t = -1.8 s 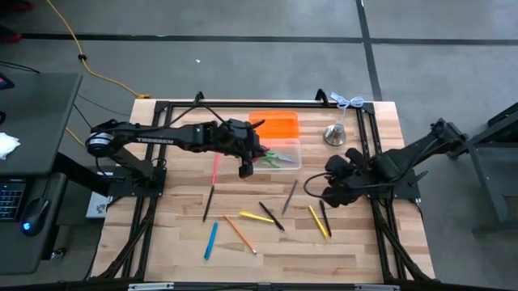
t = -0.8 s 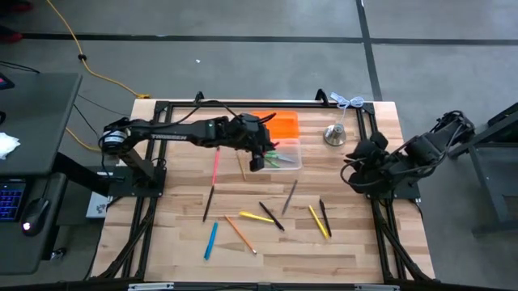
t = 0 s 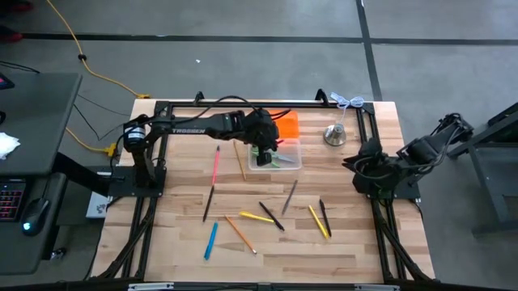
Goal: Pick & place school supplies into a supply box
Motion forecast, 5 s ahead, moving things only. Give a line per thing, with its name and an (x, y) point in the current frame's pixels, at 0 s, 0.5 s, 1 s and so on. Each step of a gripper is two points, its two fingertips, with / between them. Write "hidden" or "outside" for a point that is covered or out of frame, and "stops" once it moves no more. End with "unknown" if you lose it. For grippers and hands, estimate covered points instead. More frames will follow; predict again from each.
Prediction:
pink marker: (265, 143) (265, 141) (269, 141) (271, 144) (273, 148) (274, 151) stops
robot's right gripper: (341, 165)/(343, 162) (336, 167)/(337, 165) (333, 170)/(334, 167) (332, 168)/(333, 166) (329, 172)/(329, 170) stops

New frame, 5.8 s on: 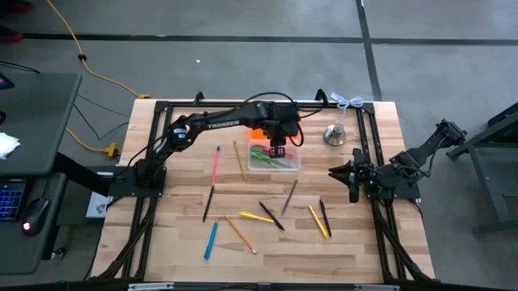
robot's left gripper: (281, 137)/(282, 142) (263, 139)/(264, 144) (260, 136)/(262, 141) (255, 137)/(257, 142) (246, 129)/(250, 134) (214, 137)/(219, 140) (209, 143)/(214, 146) (211, 156)/(216, 159) (211, 159)/(216, 161) (214, 153)/(219, 155) (214, 157)/(220, 159)
robot's right gripper: (328, 175)/(328, 172) (328, 175)/(328, 172) (329, 174)/(329, 172) (330, 189)/(330, 186) stops

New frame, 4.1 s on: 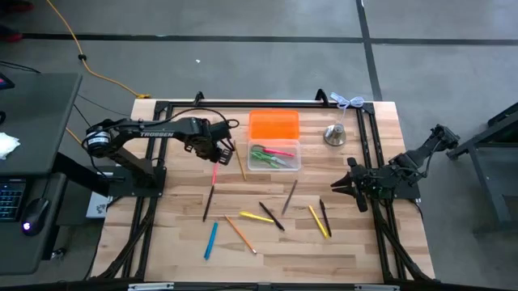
pink pencil with blue eraser: (215, 166) (215, 166) (217, 166) (218, 166) (217, 165) (215, 165) (216, 163) (220, 158) (235, 152) (253, 141) (262, 137)
robot's left gripper: (213, 158)/(218, 160) (213, 152)/(219, 154) (215, 158)/(220, 160) (215, 160)/(220, 162) (217, 160)/(218, 160) (217, 159)/(218, 160) (219, 155)/(220, 155) (222, 153)/(223, 153) (238, 144)/(239, 144) (257, 134)/(258, 134) (265, 127)/(265, 127)
robot's right gripper: (332, 191)/(331, 188) (332, 190)/(331, 187) (332, 190)/(331, 187) (331, 190)/(331, 187) (331, 190)/(331, 187) (331, 190)/(331, 187) (331, 190)/(330, 187) (331, 188)/(330, 185) (331, 188)/(330, 185) (333, 183)/(332, 181) (330, 174)/(329, 172)

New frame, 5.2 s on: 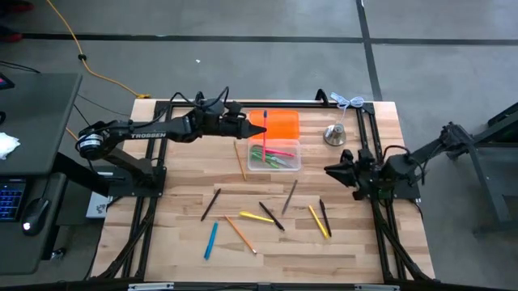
pink pencil with blue eraser: (265, 137) (267, 143) (268, 143) (268, 145) stops
robot's left gripper: (266, 130)/(266, 130) (268, 136)/(268, 136) (269, 135)/(269, 135) (269, 136)/(269, 136) (270, 137)/(270, 137) (271, 139)/(271, 139) (271, 137)/(271, 137) (271, 139)/(271, 139) stops
robot's right gripper: (324, 172)/(323, 170) (300, 167)/(299, 165) (283, 162)/(283, 159) (276, 156)/(276, 153) (272, 156)/(272, 151) (269, 155)/(269, 149) (269, 151)/(269, 145) (261, 151)/(262, 145) (262, 151)/(262, 146) stops

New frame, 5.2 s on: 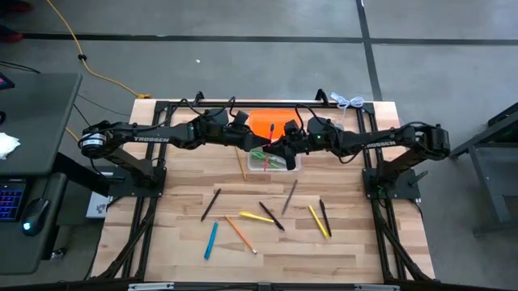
robot's left gripper: (270, 142)/(271, 142) (270, 142)/(271, 142) (269, 141)/(272, 143) (256, 131)/(259, 134) (229, 126)/(234, 130) (208, 129)/(214, 134) (196, 133)/(200, 138) (198, 138)/(201, 143) (204, 142)/(205, 148) stops
robot's right gripper: (262, 149)/(262, 149) (262, 148)/(262, 148) (262, 148)/(262, 148) (263, 149)/(263, 149) (263, 148)/(263, 148) (263, 148)/(263, 148) (264, 148)/(264, 148) (266, 138)/(266, 138) (267, 131)/(267, 131) (264, 139)/(264, 139) (262, 146)/(262, 146)

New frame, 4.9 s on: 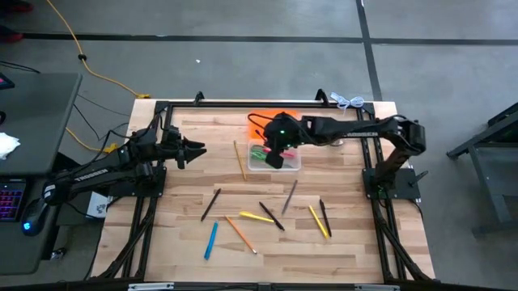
pink pencil with blue eraser: (272, 145) (267, 141) (269, 145) (273, 150) (274, 155) stops
robot's right gripper: (264, 145)/(264, 145) (262, 147)/(262, 147) (267, 149)/(267, 149) (269, 155)/(269, 155) (272, 158)/(272, 158) (272, 156)/(272, 156) (273, 157)/(273, 157) (273, 159)/(273, 159) (272, 160)/(273, 158) (274, 159)/(274, 156) (269, 152)/(270, 149)

